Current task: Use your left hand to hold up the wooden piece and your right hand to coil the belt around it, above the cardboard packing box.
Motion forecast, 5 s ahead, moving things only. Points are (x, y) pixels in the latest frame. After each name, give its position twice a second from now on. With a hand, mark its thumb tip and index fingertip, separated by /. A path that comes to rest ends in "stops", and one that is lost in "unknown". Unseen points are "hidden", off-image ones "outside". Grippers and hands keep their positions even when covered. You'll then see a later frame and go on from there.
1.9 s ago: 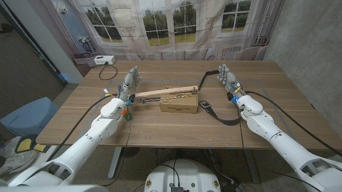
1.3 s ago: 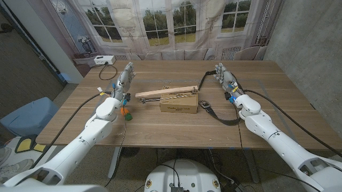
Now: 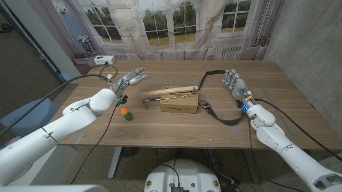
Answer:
wooden clip hanger: (167, 93) (167, 93) (167, 93) (167, 93) (167, 93) (167, 93) (167, 93) (168, 93) (168, 91) (168, 89) (164, 85)
left robot hand: (149, 76)/(145, 68) (152, 83)/(148, 73) (150, 89)/(148, 77) (151, 91)/(150, 80) (152, 94)/(151, 83) (154, 96)/(152, 86) (156, 98)/(154, 88) (160, 99)/(158, 89) (160, 99)/(159, 90) (160, 99)/(158, 90) (160, 92)/(158, 83)
right robot hand: (222, 81)/(226, 70) (223, 82)/(228, 71) (224, 82)/(229, 72) (226, 83)/(231, 73) (227, 84)/(232, 74) (228, 84)/(232, 75) (229, 85)/(234, 75) stops

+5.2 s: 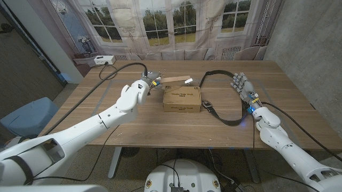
wooden clip hanger: (162, 82) (160, 75) (158, 68) (157, 62) (156, 58) (155, 57) (153, 57) (152, 57) (152, 58) (153, 60) (155, 60)
left robot hand: (160, 86)/(158, 77) (158, 81)/(156, 71) (157, 75)/(153, 65) (155, 69)/(150, 60) (154, 67)/(148, 57) (153, 66)/(147, 57) (151, 66)/(145, 57) (149, 66)/(142, 57) (148, 67)/(141, 58) (149, 68)/(143, 59) (150, 69)/(145, 59)
right robot hand: (231, 83)/(235, 74) (229, 81)/(230, 71) (226, 78)/(222, 70) (220, 77)/(214, 72) (214, 76)/(207, 74) (208, 76)/(202, 74) (203, 77)/(197, 74) (201, 79)/(194, 77) (200, 83)/(194, 79) (200, 85)/(196, 80) (201, 86)/(197, 82)

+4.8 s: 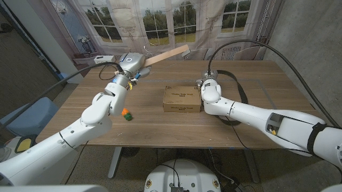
wooden clip hanger: (154, 60) (155, 60) (155, 60) (156, 60) (157, 61) (159, 61) (161, 61) (165, 62) (169, 63) (173, 63) (178, 61)
black belt with metal buckle: (226, 98) (226, 98) (226, 98) (226, 98) (226, 97) (227, 97) (228, 94) (228, 89) (227, 85) (226, 82) (222, 78)
left robot hand: (150, 69)/(144, 59) (150, 69)/(145, 59) (150, 69)/(145, 59) (151, 69)/(146, 59) (152, 69)/(147, 59) (154, 69)/(149, 59) (156, 69)/(151, 59) (159, 69)/(154, 59) (163, 69)/(159, 59) (167, 69)/(164, 58) (172, 68)/(169, 57)
right robot hand: (201, 85)/(197, 82) (201, 86)/(198, 83) (200, 87)/(198, 84) (201, 87)/(199, 84) (204, 84)/(201, 81) (207, 78)/(204, 75) (211, 66)/(208, 62) (214, 53)/(212, 50) (212, 43)/(209, 39) (209, 33)/(206, 29) (202, 26)/(198, 22)

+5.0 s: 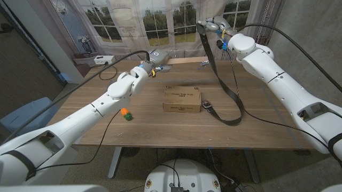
wooden clip hanger: (178, 61) (183, 62) (185, 62) (185, 62) (182, 60) (183, 57) (189, 57) (195, 57) (196, 52) (194, 45) (193, 39)
black belt with metal buckle: (222, 78) (215, 71) (212, 65) (213, 59) (219, 58) (220, 57) (218, 57) (216, 57) (213, 57) (215, 59) (216, 64)
left robot hand: (172, 68)/(169, 57) (176, 67)/(173, 56) (179, 67)/(176, 56) (179, 67)/(177, 56) (176, 65)/(175, 54) (178, 62)/(176, 52) (184, 62)/(182, 51) (189, 62)/(188, 51) (191, 57)/(190, 46) (188, 50)/(187, 40) (187, 44)/(186, 34)
right robot hand: (202, 26)/(198, 22) (194, 13)/(190, 8) (191, 1)/(187, 0) (202, 0)/(198, 0) (212, 0)/(208, 0) (216, 0)/(212, 0) (213, 0)/(210, 0) (211, 0)/(207, 0) (207, 0)/(204, 0) (220, 1)/(219, 0) (226, 23)/(225, 19)

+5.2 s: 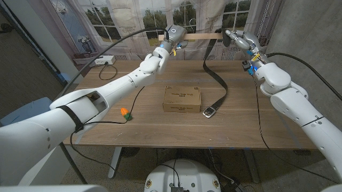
wooden clip hanger: (192, 37) (193, 31) (196, 24) (199, 22) (205, 19) (209, 28) (207, 34) (206, 40) (205, 44) (204, 49) (203, 52)
black belt with metal buckle: (216, 67) (218, 66) (219, 60) (213, 60) (208, 61) (211, 66) (212, 68) (211, 69) (211, 67) (211, 65) (211, 62)
left robot hand: (187, 42)/(186, 31) (187, 36)/(185, 25) (189, 31)/(184, 22) (192, 31)/(187, 22) (196, 30)/(191, 20) (198, 36)/(195, 25) (197, 41)/(194, 30) (198, 45)/(195, 34) (198, 49)/(196, 39) (198, 53)/(196, 43) (197, 57)/(195, 46)
right robot hand: (227, 36)/(226, 31) (228, 54)/(227, 50) (221, 58)/(220, 54) (221, 63)/(220, 59) (224, 73)/(222, 69) (227, 79)/(225, 75) (233, 73)/(230, 69) (235, 57)/(233, 53) (235, 41)/(233, 37) (232, 28)/(231, 23) (232, 14)/(231, 10)

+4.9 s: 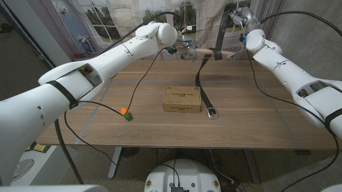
wooden clip hanger: (203, 52) (203, 52) (201, 50) (200, 45) (198, 39) (201, 33) (208, 26) (214, 24) (218, 23) (221, 25) (221, 28)
black belt with metal buckle: (211, 62) (212, 59) (213, 56) (214, 52) (215, 49) (217, 51) (221, 51) (221, 52) stops
left robot hand: (197, 57)/(196, 46) (195, 58)/(194, 47) (194, 57)/(193, 46) (192, 53)/(190, 42) (191, 47)/(189, 37) (193, 40)/(191, 30) (199, 34)/(197, 22) (205, 32)/(203, 19) (208, 31)/(206, 18) (210, 33)/(207, 19) (209, 35)/(207, 22)
right robot hand: (231, 17)/(230, 12) (236, 6)/(235, 1) (243, 2)/(241, 0) (250, 2)/(249, 0) (252, 16)/(252, 11) (248, 43)/(249, 38) (242, 64)/(242, 59) (233, 73)/(231, 68) (224, 77)/(222, 73) (224, 74)/(222, 70) (227, 70)/(226, 66)

